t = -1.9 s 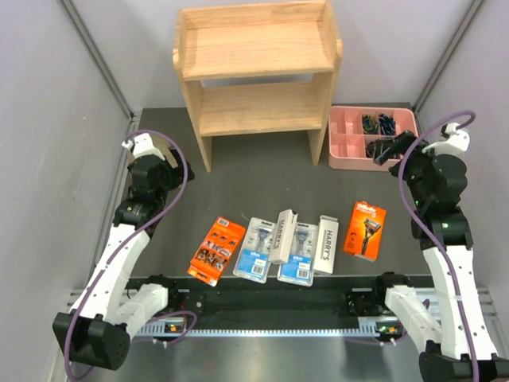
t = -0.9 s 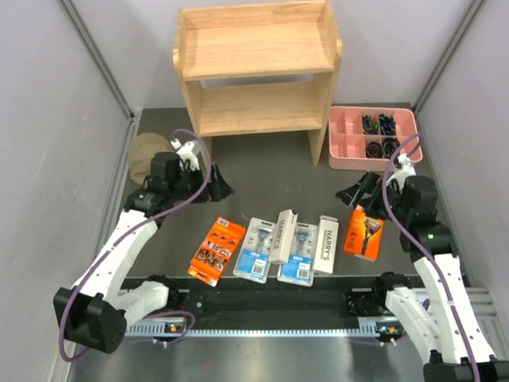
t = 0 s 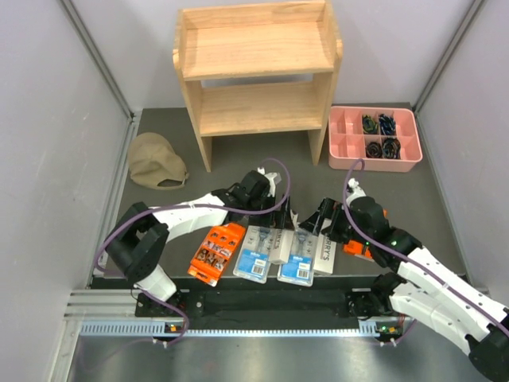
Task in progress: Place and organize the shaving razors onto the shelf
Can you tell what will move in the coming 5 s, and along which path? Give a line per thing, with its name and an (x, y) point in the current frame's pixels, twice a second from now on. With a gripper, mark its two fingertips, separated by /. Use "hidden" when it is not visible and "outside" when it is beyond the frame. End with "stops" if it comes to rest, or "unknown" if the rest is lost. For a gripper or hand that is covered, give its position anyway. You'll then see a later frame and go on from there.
white Harry's razor box: (283, 236) (283, 236) (286, 239) (285, 239) (278, 218) (265, 199) (253, 201) (251, 204) (248, 205) (243, 203) (238, 201)
robot's left gripper: (271, 226)/(293, 228) (274, 224)/(296, 226) (288, 223)/(300, 223) (290, 223)/(299, 224) (286, 193)/(296, 193) (252, 183)/(260, 176) (245, 187)/(252, 180) (241, 190)/(252, 179) (224, 186)/(243, 175) (232, 206)/(247, 202) (238, 201)/(248, 200)
robot's right gripper: (301, 225)/(321, 230) (303, 222)/(323, 229) (305, 226)/(325, 233) (306, 226)/(327, 233) (306, 213)/(327, 218) (273, 220)/(298, 216) (251, 215)/(277, 211) (253, 215)/(262, 214) (252, 215)/(260, 214) (253, 204)/(259, 205) (248, 208)/(252, 209)

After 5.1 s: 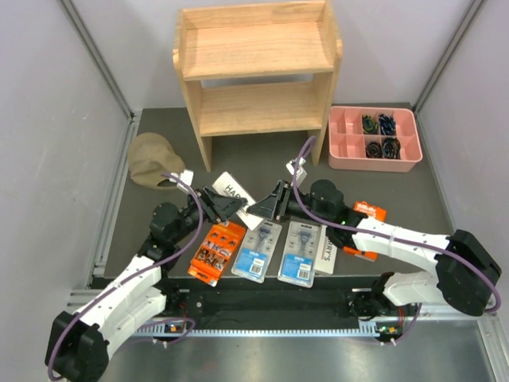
white Harry's razor box: (238, 201) (241, 196) (251, 197) (254, 200) (254, 198) (258, 200) (258, 199) (243, 177) (221, 140) (214, 88) (216, 60)
robot's left gripper: (238, 200)/(246, 199) (241, 194)/(243, 194) (251, 191)/(253, 192) (254, 196)/(256, 198) (254, 192)/(256, 194) (242, 188)/(255, 192) (189, 183)/(214, 177) (173, 198)/(201, 190) (178, 207)/(205, 199) (180, 209)/(207, 202) (187, 191)/(214, 188)
robot's right gripper: (248, 209)/(252, 209) (245, 208)/(253, 209) (251, 216)/(260, 214) (256, 227)/(263, 222) (261, 225)/(264, 223) (264, 227)/(267, 226) (266, 230)/(271, 229) (257, 214)/(262, 213) (231, 175)/(236, 173) (222, 125)/(227, 125) (219, 87)/(222, 90)

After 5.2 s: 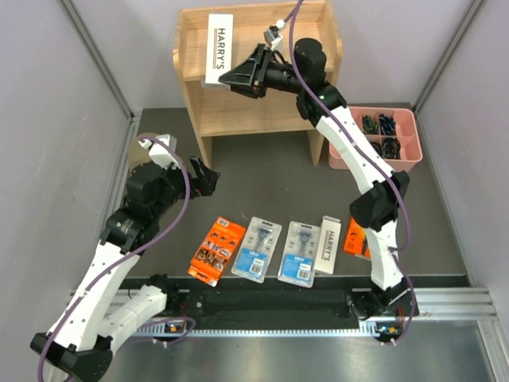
white Harry's razor box: (219, 50) (218, 51) (214, 59) (214, 63) (214, 63) (214, 62) (210, 59) (203, 55) (198, 52) stops
robot's left gripper: (191, 174)/(217, 173) (195, 164)/(221, 164) (197, 159)/(223, 159) (215, 127)/(231, 129) (242, 109)/(243, 109) (240, 92)/(240, 92) (232, 80)/(233, 80) (218, 75)/(219, 74) (212, 74)/(214, 73) (213, 82)/(231, 82) (213, 117)/(234, 121)
robot's right gripper: (219, 82)/(221, 86) (219, 82)/(221, 87) (218, 78)/(222, 86) (219, 75)/(227, 88) (220, 77)/(229, 90) (222, 80)/(231, 92) (223, 83)/(233, 95) (225, 93)/(236, 105) (230, 97)/(240, 109) (235, 106)/(246, 116) (258, 148)/(275, 154)

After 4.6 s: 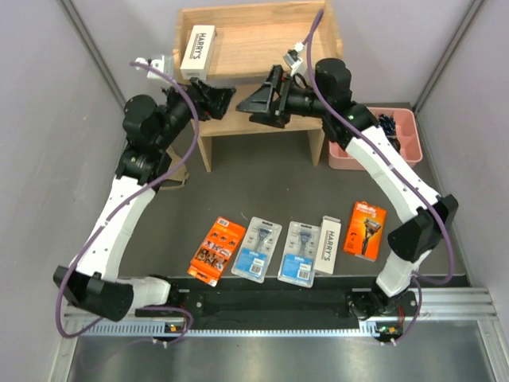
white Harry's razor box: (328, 245) (328, 245) (328, 245) (328, 245) (328, 245) (328, 245) (327, 245) (325, 226) (322, 199) (317, 190) (317, 189)
robot's left gripper: (209, 85)/(233, 87) (215, 124)/(236, 127) (226, 175)/(244, 173) (239, 189)/(258, 188) (239, 190)/(258, 189) (237, 189)/(256, 188) (237, 189)/(256, 188) (236, 189)/(255, 189) (244, 191)/(263, 192) (277, 198)/(295, 206) (294, 206)/(311, 214)
robot's right gripper: (237, 109)/(249, 119) (261, 155)/(279, 161) (287, 200)/(311, 204) (312, 226)/(338, 229) (316, 236)/(342, 240) (313, 239)/(337, 243) (319, 243)/(334, 245) (318, 223)/(332, 226) (318, 193)/(332, 198) (311, 183)/(323, 190) (310, 182)/(321, 189)

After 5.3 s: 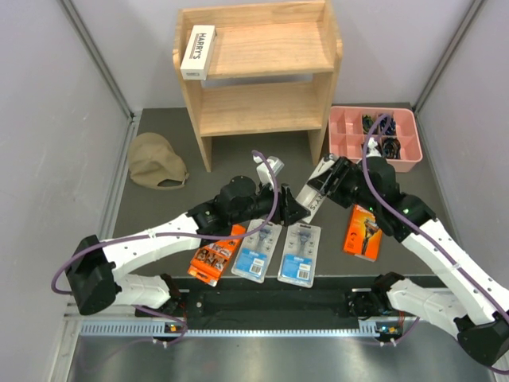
white Harry's razor box: (317, 189) (318, 189) (317, 187) (309, 168) (293, 115) (276, 61) (255, 37) (234, 33) (231, 39) (231, 45) (231, 49)
robot's left gripper: (299, 207)/(310, 212) (303, 208)/(310, 211) (302, 207)/(309, 210) (292, 191)/(300, 195) (273, 141)/(282, 144) (263, 89)/(270, 90) (247, 68)/(252, 64) (228, 64)/(231, 57) (226, 66)/(229, 58) (225, 72)/(229, 64) (225, 72)/(229, 64)
robot's right gripper: (310, 182)/(322, 189) (311, 181)/(325, 189) (309, 176)/(329, 188) (314, 174)/(333, 185) (312, 175)/(332, 186) (310, 176)/(329, 187) (306, 177)/(327, 186) (290, 137)/(313, 141) (262, 91)/(283, 92) (240, 68)/(260, 72) (234, 65)/(250, 71)

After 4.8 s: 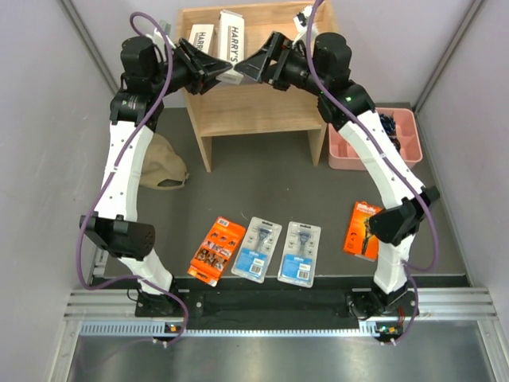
white Harry's razor box: (231, 47) (231, 52) (232, 53) (227, 57) (229, 57) (233, 58) (230, 59) (227, 58) (223, 57) (220, 56) (220, 54)
robot's left gripper: (225, 72)/(229, 64) (224, 71)/(228, 60) (223, 70)/(228, 52) (218, 79)/(224, 60) (216, 77)/(219, 56) (216, 77)/(219, 57) (217, 81)/(220, 61) (217, 84)/(220, 63) (218, 88)/(221, 68) (216, 88)/(220, 69) (217, 82)/(220, 68)
robot's right gripper: (235, 68)/(253, 74) (233, 62)/(246, 69) (232, 65)/(242, 71) (232, 59)/(240, 65) (230, 73)/(236, 78) (228, 73)/(235, 77) (228, 70)/(235, 74) (228, 66)/(234, 70) (226, 63)/(232, 68) (225, 59)/(230, 65) (224, 55)/(230, 62)

